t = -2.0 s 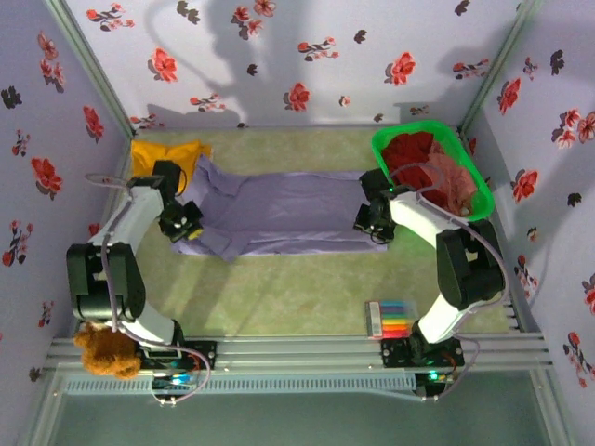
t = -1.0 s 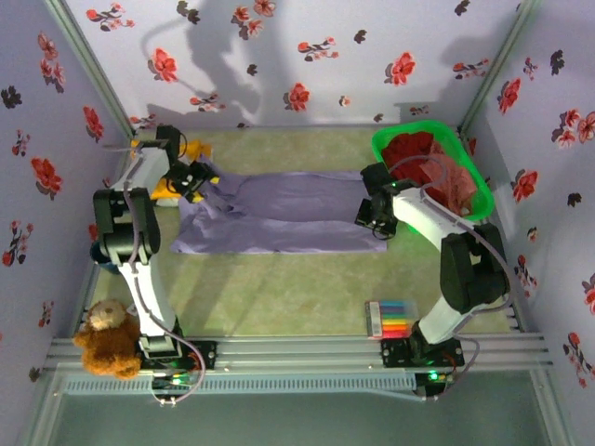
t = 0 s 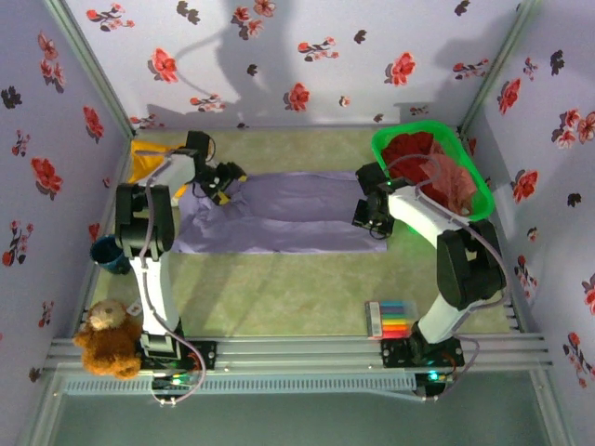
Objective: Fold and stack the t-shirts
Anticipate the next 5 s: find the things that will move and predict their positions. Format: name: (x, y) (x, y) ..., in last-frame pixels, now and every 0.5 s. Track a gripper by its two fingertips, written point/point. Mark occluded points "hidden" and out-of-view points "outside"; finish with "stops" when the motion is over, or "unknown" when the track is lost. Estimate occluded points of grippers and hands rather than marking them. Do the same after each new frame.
purple t-shirt: (277, 211) (277, 211) (277, 211) (277, 217) (277, 225) (278, 229) (278, 235) (278, 239) stops
robot's left gripper: (230, 198)/(244, 181) (221, 185)/(237, 171) (212, 241)/(212, 241) (210, 251)/(210, 251) (202, 274)/(203, 274) (205, 252)/(205, 252) (208, 276)/(208, 275) (205, 259)/(210, 256) (205, 213)/(219, 203) (210, 198)/(222, 191) (218, 196)/(219, 195)
robot's right gripper: (361, 224)/(375, 229) (358, 225)/(372, 230) (350, 235)/(355, 236) (357, 250)/(358, 251) (368, 261)/(369, 261) (362, 252)/(362, 252) (370, 270)/(371, 270) (375, 268)/(380, 270) (361, 227)/(369, 230) (359, 219)/(366, 221) (352, 196)/(367, 201)

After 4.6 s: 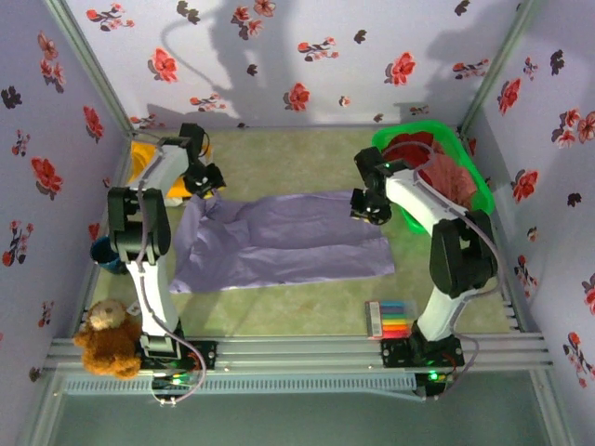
purple t-shirt: (279, 241) (279, 241) (279, 241) (279, 241) (279, 241) (279, 243) (278, 244) (279, 246) (283, 249) stops
robot's left gripper: (213, 194)/(221, 190) (218, 195)/(219, 195) (218, 186)/(219, 186) (218, 183)/(218, 183) (218, 183)/(218, 183) (209, 170)/(209, 170) (194, 170)/(195, 170) (194, 192)/(194, 192) (196, 227)/(196, 227) (199, 258)/(200, 258) (202, 222)/(202, 221)
robot's right gripper: (358, 217)/(366, 219) (352, 194)/(367, 199) (360, 194)/(371, 196) (362, 191)/(372, 193) (363, 194)/(367, 195) (365, 193)/(365, 193) (375, 203)/(376, 203) (382, 217)/(383, 217) (386, 236)/(386, 236) (380, 240)/(392, 238) (315, 217)/(330, 221)

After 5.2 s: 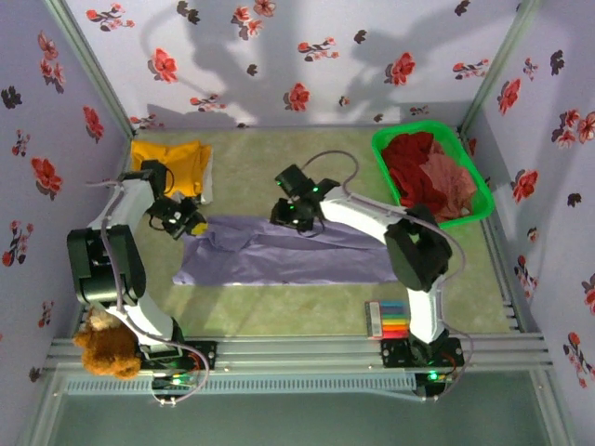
purple t-shirt: (285, 251) (285, 250) (285, 250) (285, 250) (285, 251) (286, 253) (286, 254) (286, 254) (292, 250) (306, 241) (318, 233)
robot's left gripper: (205, 229)/(205, 228) (208, 204)/(209, 203) (210, 205)/(210, 205) (210, 206)/(210, 206) (201, 209)/(202, 209) (192, 243)/(192, 243) (187, 282)/(200, 269) (197, 248)/(198, 248) (215, 254)/(216, 253) (239, 230)/(239, 230) (248, 193)/(248, 193)
robot's right gripper: (277, 222)/(290, 225) (245, 233)/(256, 238) (234, 240)/(242, 244) (236, 244)/(236, 245) (243, 245)/(243, 245) (249, 258)/(249, 258) (245, 265)/(260, 269) (289, 241)/(295, 243) (323, 243)/(323, 243) (344, 244)/(345, 244) (350, 238)/(353, 239)

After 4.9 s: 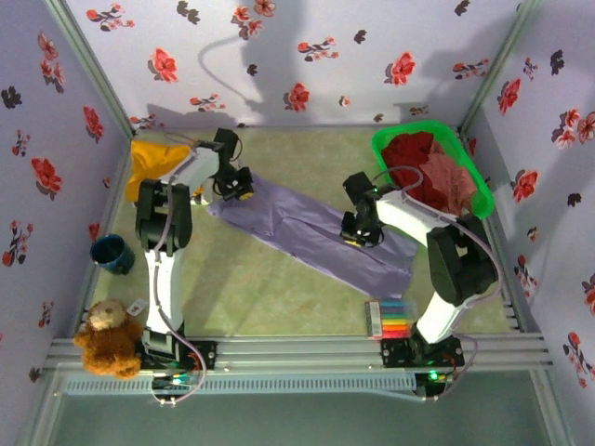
purple t-shirt: (318, 233) (318, 233) (313, 229) (308, 225) (294, 226) (284, 230) (292, 232) (297, 236) stops
robot's left gripper: (249, 196)/(249, 196) (252, 218)/(253, 218) (257, 199)/(258, 199) (258, 173)/(258, 173) (239, 175)/(239, 175) (250, 177)/(250, 177) (273, 175)/(273, 175) (302, 185)/(305, 183) (261, 219)/(270, 215) (245, 282)/(256, 280) (257, 237)/(266, 234)
robot's right gripper: (350, 241)/(353, 242) (351, 238)/(352, 239) (351, 243)/(353, 243) (335, 257)/(336, 258) (289, 270)/(290, 270) (280, 252)/(282, 252) (323, 255)/(326, 256) (337, 267)/(348, 273) (330, 290)/(345, 296) (331, 306)/(345, 311) (339, 262)/(351, 268)

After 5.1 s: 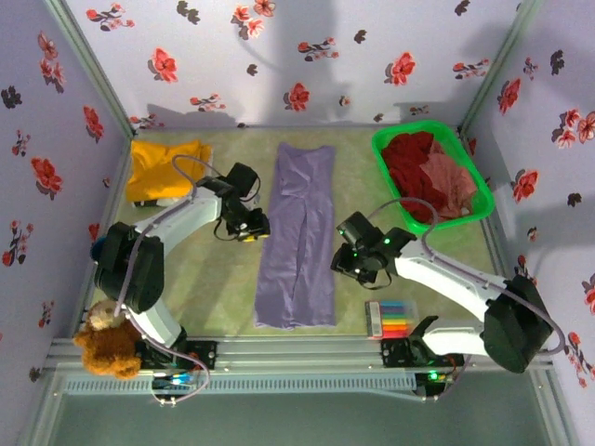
purple t-shirt: (298, 238) (298, 238) (298, 238) (299, 229) (301, 216) (302, 204) stops
robot's left gripper: (257, 237)/(266, 235) (249, 289)/(260, 287) (252, 316)/(263, 314) (265, 306)/(265, 306) (275, 230)/(276, 230) (266, 212)/(266, 212) (261, 203)/(270, 199) (261, 215)/(271, 211) (261, 217)/(271, 213) (255, 235)/(269, 231) (258, 250)/(272, 245)
robot's right gripper: (337, 268)/(349, 273) (323, 303)/(337, 306) (323, 313)/(336, 316) (331, 310)/(332, 310) (344, 245)/(344, 245) (338, 220)/(338, 220) (330, 214)/(343, 220) (332, 228)/(344, 232) (331, 197)/(340, 199) (333, 222)/(347, 226) (331, 247)/(345, 252)

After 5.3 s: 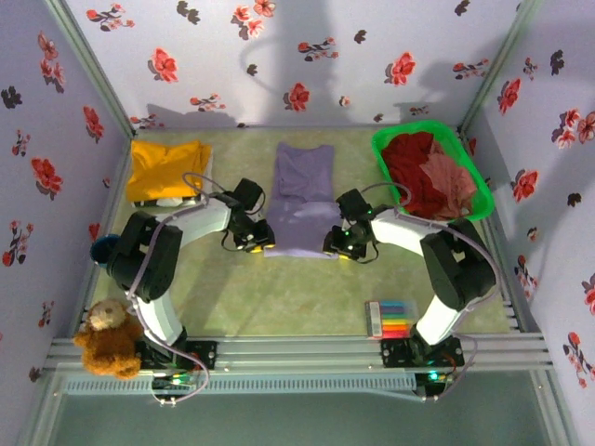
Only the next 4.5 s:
purple t-shirt: (302, 203) (302, 203) (301, 227) (300, 242) (302, 222) (304, 214) (305, 207) (302, 201) (298, 194) (298, 200)
robot's left gripper: (264, 248)/(272, 245) (267, 251)/(268, 251) (265, 289)/(265, 289) (264, 284)/(264, 283) (265, 213)/(265, 212) (274, 190)/(274, 190) (270, 189)/(270, 189) (264, 194)/(265, 194) (265, 198)/(265, 198) (264, 201)/(264, 201)
robot's right gripper: (328, 251)/(340, 255) (333, 255)/(334, 255) (333, 289)/(333, 289) (332, 282)/(332, 283) (337, 228)/(338, 228) (337, 204)/(338, 204) (328, 181)/(328, 182) (319, 172)/(319, 172) (300, 157)/(300, 157) (303, 170)/(304, 170)

